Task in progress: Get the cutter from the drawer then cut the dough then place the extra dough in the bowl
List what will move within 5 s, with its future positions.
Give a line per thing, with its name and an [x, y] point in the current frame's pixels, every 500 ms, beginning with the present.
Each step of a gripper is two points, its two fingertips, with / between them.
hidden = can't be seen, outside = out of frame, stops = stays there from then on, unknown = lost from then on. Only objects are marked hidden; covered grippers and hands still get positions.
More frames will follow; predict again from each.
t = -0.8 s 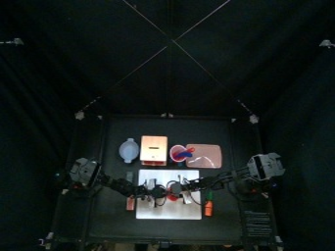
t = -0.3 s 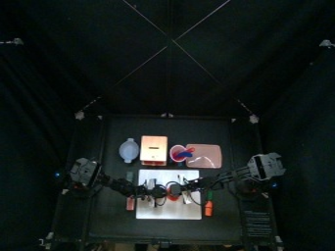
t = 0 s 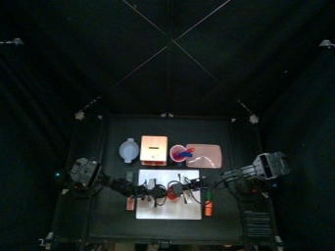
red dough ring: [172, 193] [172, 193] [172, 193] [172, 194] [172, 194] [172, 196] [172, 198] [167, 188] [155, 161] [150, 150] [150, 149]
red dough cutter: [172, 193] [182, 190] [190, 188] [192, 192] stops
robot's left gripper: [167, 188]/[167, 196] [167, 187]/[167, 194] [167, 184]/[168, 193] [167, 180]/[168, 193] [171, 181]/[171, 193] [171, 181]/[171, 192] [171, 190]/[170, 199] [172, 187]/[171, 194] [154, 148]/[156, 158] [130, 140]/[134, 149] [149, 144]/[152, 153]
robot's right gripper: [173, 194]/[172, 192] [187, 186]/[187, 184] [190, 192]/[189, 181] [188, 194]/[186, 183] [188, 195]/[185, 184] [187, 195]/[185, 183] [187, 194]/[185, 183] [187, 194]/[185, 182] [187, 192]/[185, 181] stops

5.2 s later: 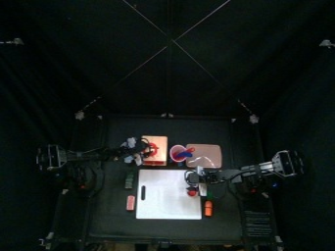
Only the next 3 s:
red dough ring: [150, 149] [150, 149] [150, 149] [149, 149] [140, 147] [128, 147] [129, 148]
robot's left gripper: [151, 144]/[153, 153] [150, 140]/[153, 149] [148, 140]/[150, 149] [148, 141]/[150, 148] [135, 136]/[138, 143] [128, 140]/[132, 148] [131, 136]/[136, 146]
robot's right gripper: [187, 190]/[185, 179] [187, 190]/[185, 179] [187, 190]/[186, 179] [187, 190]/[186, 179] [188, 190]/[187, 179] [188, 190]/[186, 179] [180, 188]/[179, 176]

